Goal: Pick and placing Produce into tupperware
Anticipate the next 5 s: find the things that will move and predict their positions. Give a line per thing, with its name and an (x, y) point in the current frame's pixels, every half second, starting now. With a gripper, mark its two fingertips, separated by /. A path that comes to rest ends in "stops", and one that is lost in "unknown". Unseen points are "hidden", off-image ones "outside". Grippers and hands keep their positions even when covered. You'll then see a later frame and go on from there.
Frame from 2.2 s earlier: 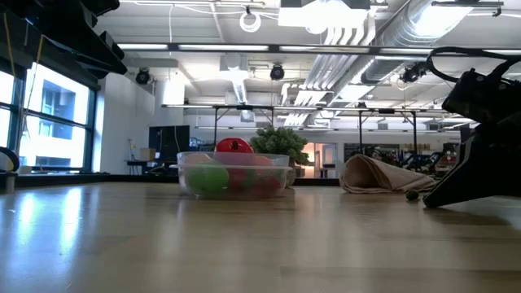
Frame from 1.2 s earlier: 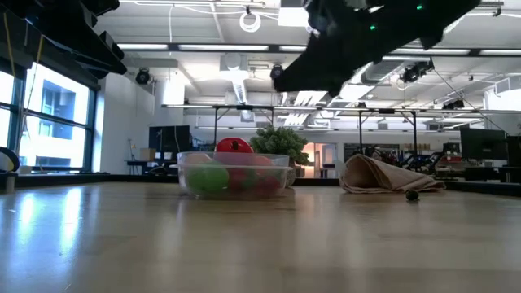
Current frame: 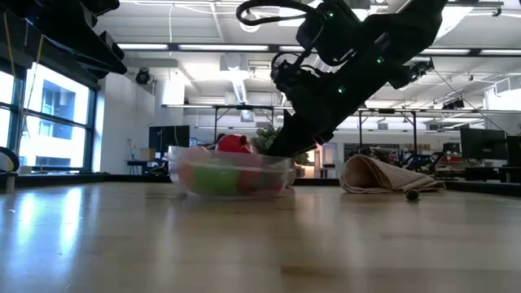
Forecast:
robot's right gripper: (265, 161)/(267, 162) (262, 154)/(265, 156) (325, 67)/(327, 72) (429, 128)/(429, 133) (449, 183)/(447, 185) (445, 185)/(442, 185) (428, 187)/(425, 186) (418, 200)/(416, 199) (414, 201)/(411, 200) stops

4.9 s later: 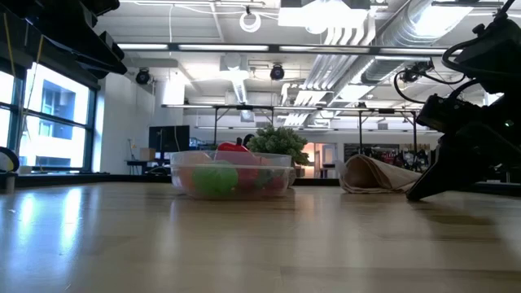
small dark green produce: (412, 195) (412, 195) (393, 173) (306, 88) (260, 122) (264, 151) (264, 159) (265, 164) stops
robot's right gripper: (411, 200)/(409, 201) (410, 200)/(409, 200) (388, 177)/(387, 178) (300, 68)/(300, 71) (255, 130)/(255, 131) (264, 153)/(265, 154) (265, 153)/(265, 154) (304, 91)/(303, 93) (368, 57)/(368, 57) (394, 7)/(394, 7) (422, 2)/(422, 2)

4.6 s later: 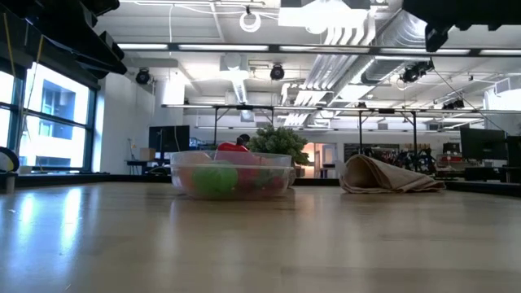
robot's left gripper: (125, 59)/(119, 52) (125, 59)/(119, 52) (125, 59)/(119, 52) (125, 59)/(119, 51) (125, 59)/(119, 52) (125, 59)/(119, 52) (121, 63)/(114, 56) (134, 61)/(128, 58) (159, 18)/(156, 9) outside outside
robot's right gripper: (402, 5)/(402, 5) (426, 2)/(426, 2) (417, 20)/(417, 20) (411, 39)/(411, 39) (408, 59)/(408, 59) (408, 79)/(408, 79) stops

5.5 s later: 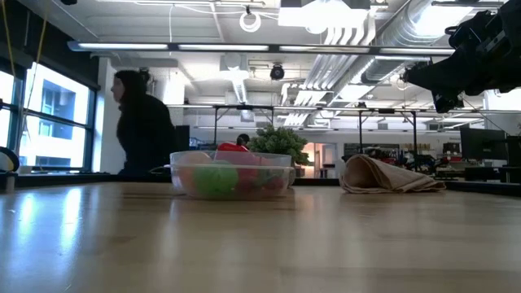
robot's left gripper: outside outside outside (105, 27)/(92, 17) (114, 54)/(104, 48) stops

